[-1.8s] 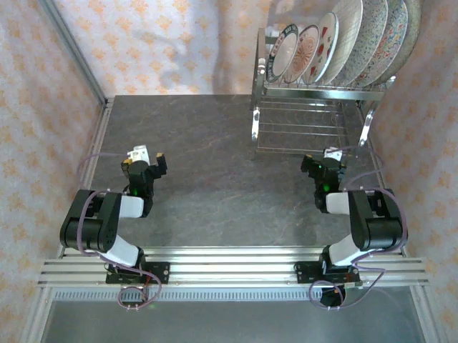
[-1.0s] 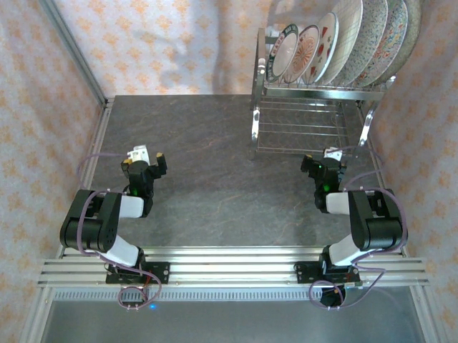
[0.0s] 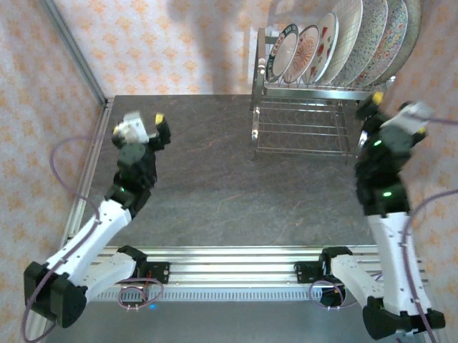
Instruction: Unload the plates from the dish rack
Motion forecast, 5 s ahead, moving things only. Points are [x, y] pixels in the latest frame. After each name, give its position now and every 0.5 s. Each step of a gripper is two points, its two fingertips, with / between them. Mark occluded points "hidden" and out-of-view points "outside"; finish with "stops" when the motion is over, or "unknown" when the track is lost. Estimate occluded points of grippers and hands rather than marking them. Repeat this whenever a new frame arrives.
robot's left gripper: [124, 124]/[155, 116] [143, 89]/[171, 77] [169, 99]/[196, 91] [185, 101]/[211, 96] [191, 99]/[216, 96] [195, 98]/[219, 95] stops
robot's right gripper: [381, 98]/[412, 119] [411, 50]/[443, 79] [415, 66]/[443, 90] [418, 49]/[442, 65] [407, 54]/[427, 63] [403, 57]/[422, 65] [412, 49]/[429, 58] [407, 49]/[423, 58] [403, 49]/[416, 57] [404, 49]/[409, 51] [407, 49]/[409, 50]

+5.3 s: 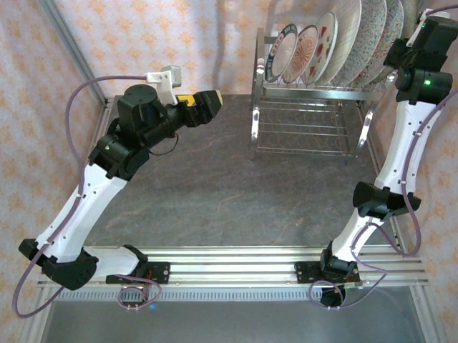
speckled beige plate with dark rim: [393, 39] [393, 38] [397, 37] [404, 35] [409, 34] [416, 40] [421, 52] [420, 69] [415, 88] [409, 106] [400, 117]
robot's left gripper: [194, 97]/[217, 94] [191, 99]/[215, 96] [194, 101]/[216, 97] [196, 104]/[218, 100] [200, 103]/[221, 99] [204, 103]/[225, 99] [226, 108]/[244, 104] [239, 119]/[256, 115] [274, 137]/[289, 129] [312, 163]/[324, 150] [339, 166]/[346, 150]
robot's right gripper: [405, 46]/[406, 47] [407, 44]/[408, 44] [413, 38]/[414, 38] [422, 31]/[423, 31] [433, 28]/[434, 28] [441, 35]/[442, 35] [448, 52]/[449, 52] [455, 66]/[456, 66] [451, 83]/[452, 84] [454, 104]/[455, 105] [452, 124]/[453, 124]

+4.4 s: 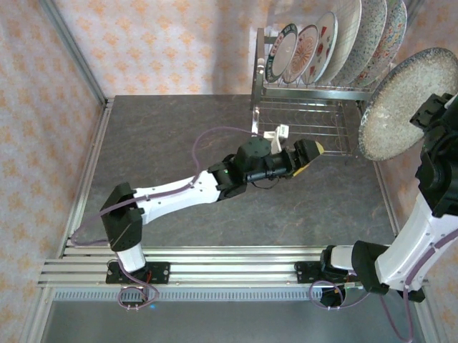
speckled beige plate with dark rim: [411, 104] [402, 115] [393, 126] [384, 130] [373, 123] [340, 98] [266, 62] [186, 52] [147, 78] [166, 104] [179, 122]
robot's left gripper: [308, 161]/[321, 149] [334, 165]/[342, 149] [354, 163]/[356, 148] [351, 155]/[351, 150] [341, 149]/[341, 146] [300, 112]/[301, 110] [241, 80]/[241, 77] [151, 63]/[150, 61] [136, 99]/[135, 96] [149, 128]/[149, 125] [166, 135]/[166, 133]
robot's right gripper: [453, 100]/[453, 100] [454, 121]/[454, 121] [440, 129]/[441, 130] [432, 133]/[432, 133] [427, 140]/[427, 140] [385, 107]/[392, 117] [357, 70]/[362, 84] [267, 69]/[279, 76] [208, 96]/[226, 92] [224, 116]/[241, 106] [226, 116]/[244, 106]

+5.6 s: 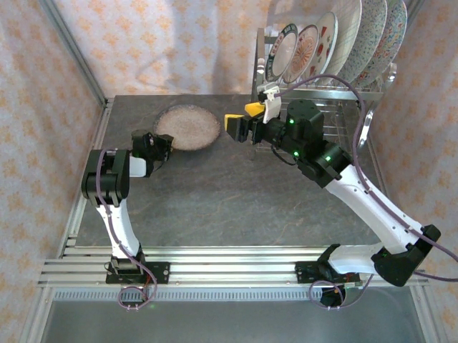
robot's left gripper: [173, 140]/[173, 138] [174, 134]/[174, 132] [174, 137]/[176, 130] [178, 139]/[181, 129] [177, 145]/[184, 133] [174, 149]/[182, 136] [171, 137]/[180, 123] [210, 118]/[224, 107] [208, 100]/[220, 93] [212, 74]/[220, 72] [227, 68]/[235, 67]
robot's right gripper: [227, 117]/[245, 108] [228, 118]/[246, 109] [229, 114]/[250, 107] [230, 113]/[251, 106] [232, 113]/[254, 107] [248, 102]/[273, 98] [380, 53]/[405, 67] [396, 56]/[415, 69] [382, 58]/[400, 68] [381, 51]/[396, 60] [377, 49]/[385, 53]

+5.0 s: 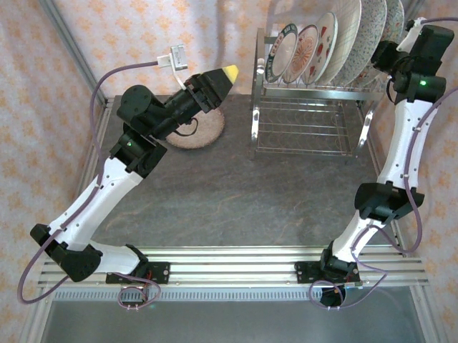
multicolored patterned plate: [377, 40] [376, 40] [379, 38] [391, 37] [408, 42] [421, 55] [418, 82] [403, 107] [382, 113] [358, 102] [276, 68]
robot's left gripper: [227, 68]/[235, 67] [227, 68]/[235, 67] [228, 72]/[235, 71] [232, 77]/[239, 75] [241, 84]/[247, 81] [273, 110]/[281, 103] [316, 142]/[326, 133] [341, 148]/[350, 138] [346, 133]/[346, 133] [317, 116]/[317, 116] [238, 83]/[238, 83]
robot's right gripper: [377, 49]/[383, 52] [380, 49]/[381, 50] [383, 47]/[384, 47] [402, 44]/[405, 45] [417, 48]/[419, 49] [426, 73]/[429, 74] [424, 106]/[426, 108] [407, 125]/[408, 127] [395, 136]/[396, 137] [380, 109]/[393, 127] [337, 86]/[352, 97]

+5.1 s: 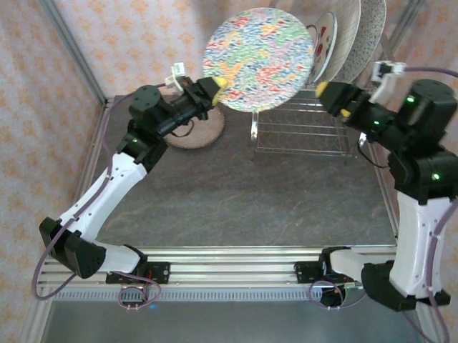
multicolored patterned plate: [258, 60] [226, 80] [195, 99] [184, 114] [187, 118] [188, 119] [189, 120] stops
robot's left gripper: [224, 81]/[224, 81] [163, 96]/[163, 96] [165, 119]/[165, 119] [169, 127]/[169, 127] [172, 131]/[172, 131] [175, 132]/[175, 131] [175, 131]/[175, 130] [176, 131]/[177, 127] [175, 136]/[178, 128] [173, 139]/[177, 131] [171, 143]/[175, 134]
robot's right gripper: [320, 87]/[335, 95] [246, 111]/[265, 106] [239, 136]/[263, 121] [241, 133]/[266, 119] [243, 132]/[268, 120] [244, 133]/[269, 122] [244, 133]/[270, 122] [244, 133]/[270, 122] [245, 130]/[272, 120] stops

